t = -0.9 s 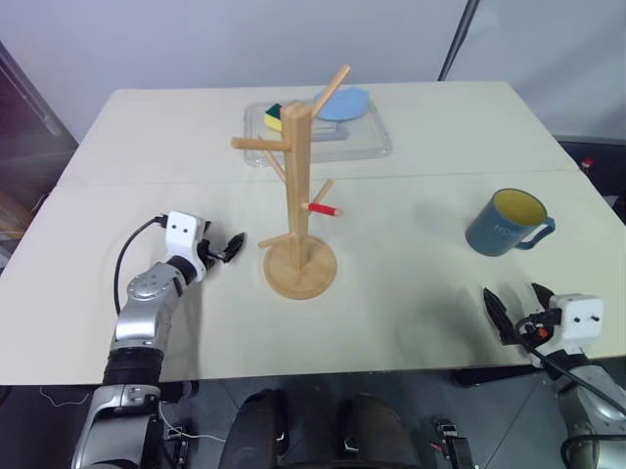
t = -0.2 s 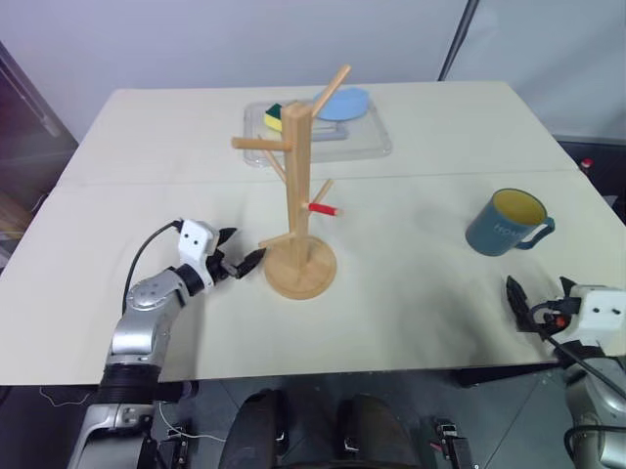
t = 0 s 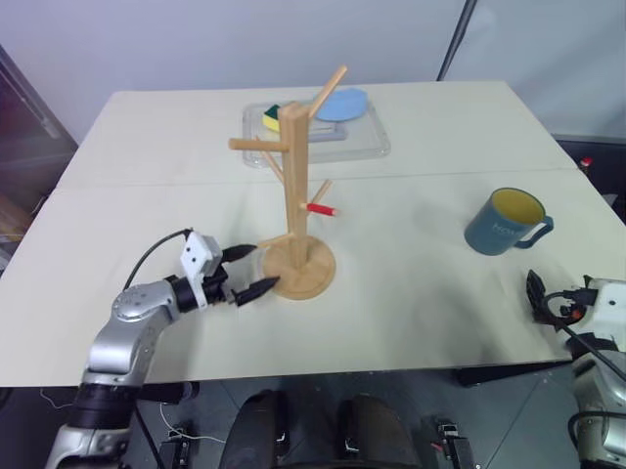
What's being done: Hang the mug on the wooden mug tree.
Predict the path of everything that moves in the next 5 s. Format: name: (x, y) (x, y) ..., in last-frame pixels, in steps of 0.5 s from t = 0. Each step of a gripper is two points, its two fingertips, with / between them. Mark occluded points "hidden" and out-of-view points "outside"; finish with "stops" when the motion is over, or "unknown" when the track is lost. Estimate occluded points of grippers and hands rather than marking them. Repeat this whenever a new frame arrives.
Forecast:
blue mug with yellow interior: (508, 222) (508, 222) (506, 221) (504, 219) (464, 231) (414, 245) (364, 260) (336, 255) (325, 250) stops
left gripper: (257, 246)/(280, 278) (299, 280)/(312, 330) (313, 281)/(326, 335) (313, 279)/(327, 332) (297, 265)/(314, 314) (279, 247)/(297, 292) (261, 229)/(281, 270) (255, 225)/(275, 265) (253, 217)/(272, 259) (227, 210)/(253, 240) (192, 211)/(227, 225)
right gripper: (530, 270)/(585, 276) (524, 245)/(576, 249) (519, 238)/(564, 239) (524, 231)/(543, 227) (485, 226)/(495, 219) (435, 221)/(442, 212) (385, 217)/(388, 206) (352, 210)/(354, 202) (339, 209)/(341, 201) (375, 213)/(390, 199) (408, 219)/(433, 206)

